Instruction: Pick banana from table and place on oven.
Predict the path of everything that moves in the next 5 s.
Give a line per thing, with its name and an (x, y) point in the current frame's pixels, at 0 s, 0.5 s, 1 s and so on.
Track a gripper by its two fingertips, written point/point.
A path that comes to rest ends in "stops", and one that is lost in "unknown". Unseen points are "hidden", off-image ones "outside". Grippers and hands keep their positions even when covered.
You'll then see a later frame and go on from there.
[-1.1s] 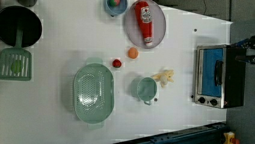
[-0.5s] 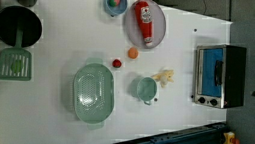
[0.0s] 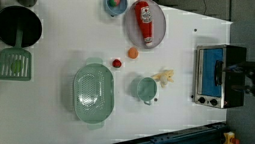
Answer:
peeled toy banana: (164, 78) (164, 78) (164, 77) (165, 76) (165, 75) (181, 67) (218, 62) (235, 65) (246, 69) (238, 74) (237, 72)
black robot gripper: (222, 69)/(230, 88) (184, 66)/(194, 80) (173, 68)/(182, 81) (166, 73)/(173, 82) (159, 77)/(164, 82) (174, 71)/(177, 75) (209, 66)/(214, 72) (227, 68)/(232, 74) (240, 71)/(244, 77) (231, 76)/(236, 82) (232, 72)/(239, 84)

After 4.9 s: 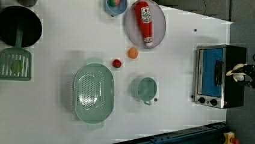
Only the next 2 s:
black robot gripper: (231, 72)/(237, 83) (233, 74)/(244, 85) (239, 61)/(250, 74) (236, 57)/(248, 73) (229, 61)/(243, 79)

